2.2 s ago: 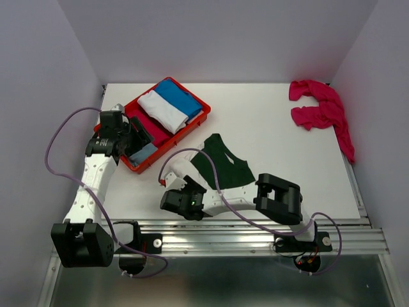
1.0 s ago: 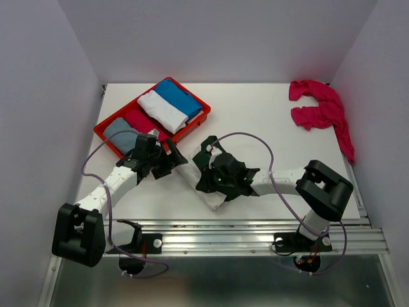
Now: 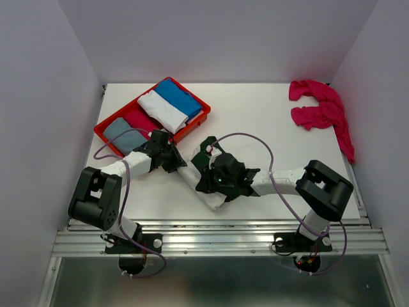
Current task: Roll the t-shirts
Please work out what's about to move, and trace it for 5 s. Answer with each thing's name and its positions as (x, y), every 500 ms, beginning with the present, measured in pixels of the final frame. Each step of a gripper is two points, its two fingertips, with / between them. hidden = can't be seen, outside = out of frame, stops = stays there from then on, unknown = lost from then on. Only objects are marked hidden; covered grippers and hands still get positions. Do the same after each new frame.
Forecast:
robot's left gripper: (182, 167)/(186, 164) (182, 166)/(184, 164) (181, 167)/(183, 166) (181, 167)/(183, 166) (179, 167)/(184, 164) (179, 156)/(182, 155) (190, 165)/(190, 165) (186, 170)/(186, 170) (191, 173)/(191, 173) stops
robot's right gripper: (195, 189)/(198, 188) (196, 187)/(210, 179) (193, 197)/(207, 184) (199, 191)/(200, 189) (195, 194)/(198, 192) (196, 194)/(198, 193) (195, 195)/(196, 195) (196, 194)/(197, 194) (198, 193)/(200, 193) (210, 185)/(224, 183) (207, 193)/(207, 193)

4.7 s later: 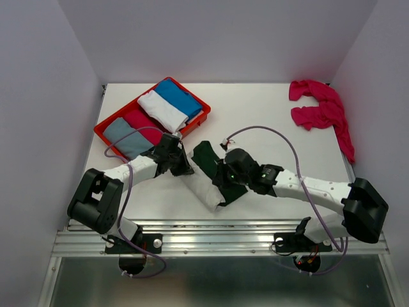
white and dark green t-shirt: (212, 177) (211, 177) (210, 177) (212, 177) (214, 177) (216, 178) (218, 179) stops
robot's left gripper: (193, 171)/(193, 171) (193, 171)/(193, 171) (190, 167)/(190, 167) (191, 165)/(191, 165) (195, 162)/(195, 162) (201, 160)/(201, 160) (202, 160)/(202, 160) (205, 161)/(205, 161) (204, 162)/(204, 162) (204, 163)/(204, 163) (193, 149)/(206, 145)
robot's right gripper: (212, 183)/(213, 183) (208, 196)/(208, 196) (207, 196)/(207, 196) (211, 196)/(211, 196) (219, 197)/(219, 197) (225, 197)/(225, 197) (234, 197)/(234, 197) (227, 197)/(235, 196) (222, 211)/(234, 201) (230, 205)/(230, 205) (226, 206)/(227, 205)

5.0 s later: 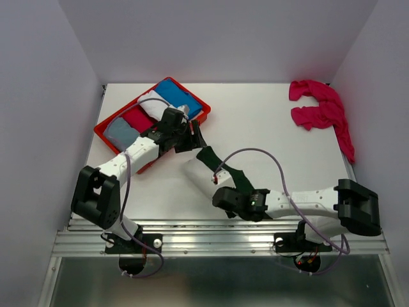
white and dark green t-shirt: (219, 180) (220, 180) (222, 180) (227, 182) (232, 184) (235, 185) (235, 185) (234, 184) stops
robot's left gripper: (193, 149)/(206, 145) (187, 148)/(200, 145) (191, 155)/(201, 153) (205, 162)/(210, 161) (223, 161)/(226, 160) (228, 163)/(231, 163) (216, 149)/(219, 149) (212, 161)/(212, 161) (217, 164)/(217, 164) (224, 162)/(224, 162) (229, 161)/(229, 161)
robot's right gripper: (226, 205)/(227, 205) (223, 203)/(223, 203) (226, 201)/(226, 202) (231, 203)/(231, 204) (232, 202)/(232, 202) (233, 200)/(240, 204) (251, 185)/(251, 185) (248, 176)/(248, 176) (238, 170)/(238, 170) (234, 168)/(234, 168) (236, 169)/(249, 170)

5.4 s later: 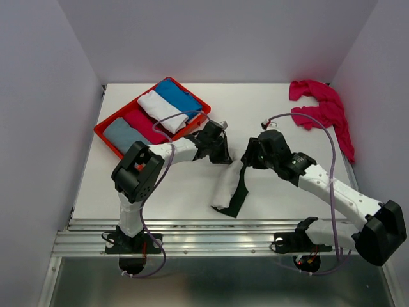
white and dark green t-shirt: (231, 184) (231, 186) (231, 185) (224, 181) (217, 177) (210, 173) (210, 173) (214, 174) (226, 178) (231, 181) (235, 183)
robot's left gripper: (232, 163)/(232, 163) (233, 164)/(233, 164) (233, 165)/(233, 165) (230, 160)/(230, 160) (204, 151)/(204, 151) (197, 153)/(197, 153) (198, 163)/(198, 163) (194, 158)/(194, 158) (195, 156)/(195, 156) (208, 155)/(208, 155) (235, 163)/(235, 163)
robot's right gripper: (242, 159)/(251, 160) (233, 171)/(251, 176) (235, 177)/(241, 180) (233, 177)/(233, 177) (212, 166)/(212, 166) (215, 157)/(230, 158) (210, 187)/(227, 186) (203, 184)/(215, 184) (222, 188)/(224, 188) (231, 195)/(232, 197) (231, 196)/(233, 198)

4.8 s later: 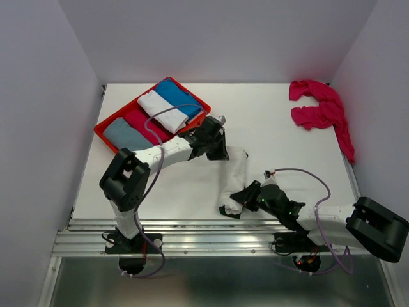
white and dark green t-shirt: (233, 182) (237, 184) (236, 184) (226, 185) (229, 188) (229, 188) (230, 188) (231, 187) (231, 187) (226, 184) (216, 173)
robot's left gripper: (229, 158)/(229, 158) (241, 165)/(241, 165) (238, 165)/(238, 165) (214, 170)/(214, 170) (219, 171)/(219, 171) (219, 158)/(222, 157) (218, 157)/(220, 157) (203, 146)/(205, 145) (203, 148)/(205, 148) (202, 149)/(203, 149) (193, 151)/(195, 150)
robot's right gripper: (231, 196)/(233, 198) (231, 196)/(233, 198) (237, 190)/(251, 197) (236, 191)/(237, 191) (219, 195)/(221, 195) (234, 201)/(234, 201) (231, 196)/(233, 196) (233, 182)/(234, 182) (239, 179)/(240, 179) (238, 186)/(239, 187) (221, 165)/(223, 164)

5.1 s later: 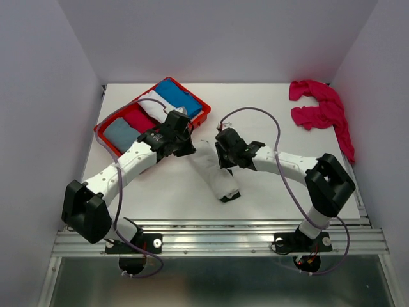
white and dark green t-shirt: (214, 171) (213, 171) (212, 171) (217, 183) (219, 191) (220, 191) (219, 190) (219, 190) (213, 187) (213, 184) (212, 182)
robot's left gripper: (192, 151)/(194, 150) (198, 143)/(198, 142) (205, 145)/(205, 145) (201, 158)/(201, 158) (191, 165)/(192, 165) (182, 169)/(195, 167) (183, 178)/(198, 175) (184, 176)/(199, 173) (181, 174)/(195, 170) (179, 180)/(193, 174) (173, 180)/(184, 173)
robot's right gripper: (220, 163)/(224, 162) (222, 181)/(223, 181) (232, 200)/(233, 200) (245, 196)/(246, 196) (236, 189)/(237, 189) (238, 189)/(246, 191) (247, 200)/(262, 211) (248, 201)/(254, 207) (245, 195)/(245, 195) (247, 185)/(247, 185) (244, 182)/(244, 182)

